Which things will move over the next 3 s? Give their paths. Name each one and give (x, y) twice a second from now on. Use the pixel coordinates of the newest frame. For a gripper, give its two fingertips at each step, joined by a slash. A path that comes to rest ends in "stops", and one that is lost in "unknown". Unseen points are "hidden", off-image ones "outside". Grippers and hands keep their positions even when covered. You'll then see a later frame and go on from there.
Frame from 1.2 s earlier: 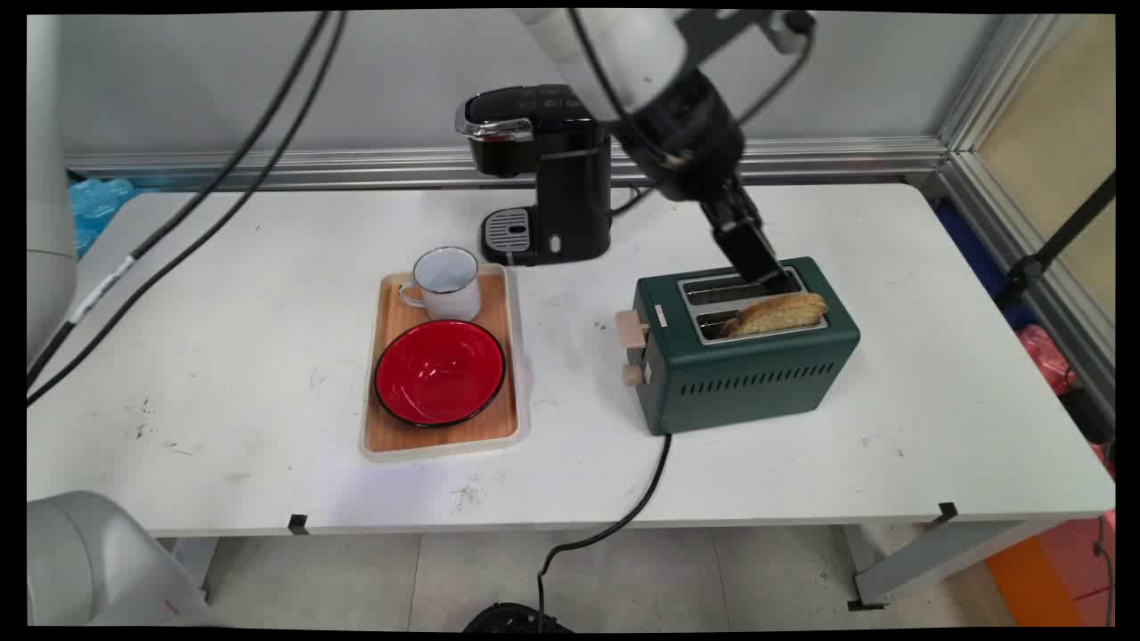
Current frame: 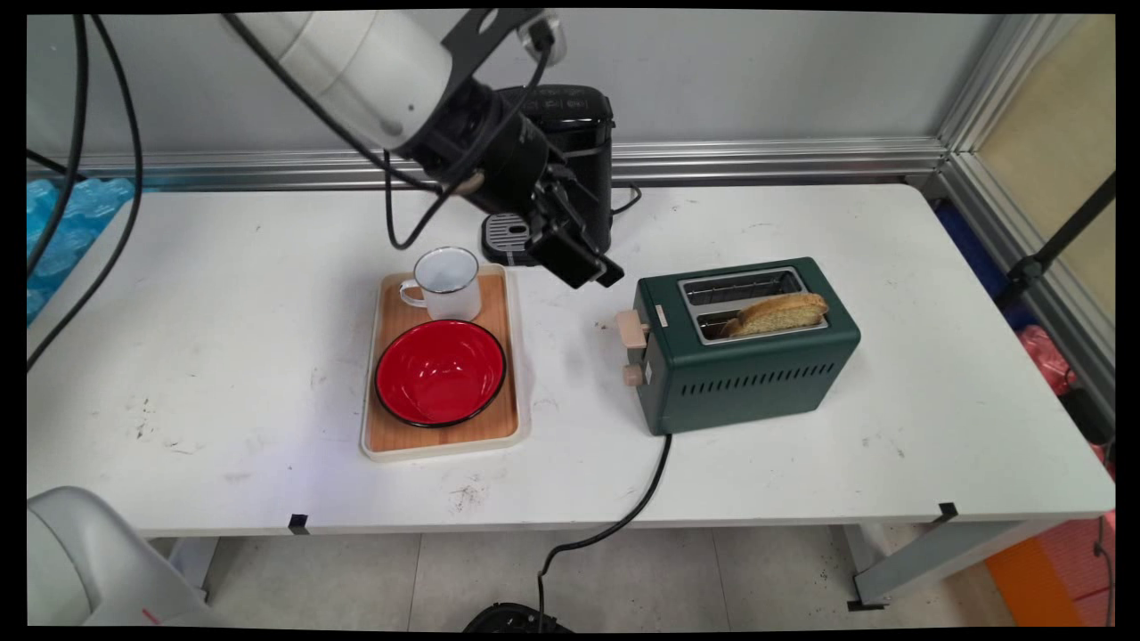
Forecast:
beige toaster lever: (631, 329) (631, 329) (631, 329) (631, 331) (631, 337) (630, 351) (629, 358)
black robot gripper: (607, 283)/(618, 274) (611, 292)/(621, 283) (615, 301)/(623, 292) (623, 319)/(632, 311) (629, 337)/(637, 328) (629, 349)/(635, 340) (629, 356)/(634, 347)

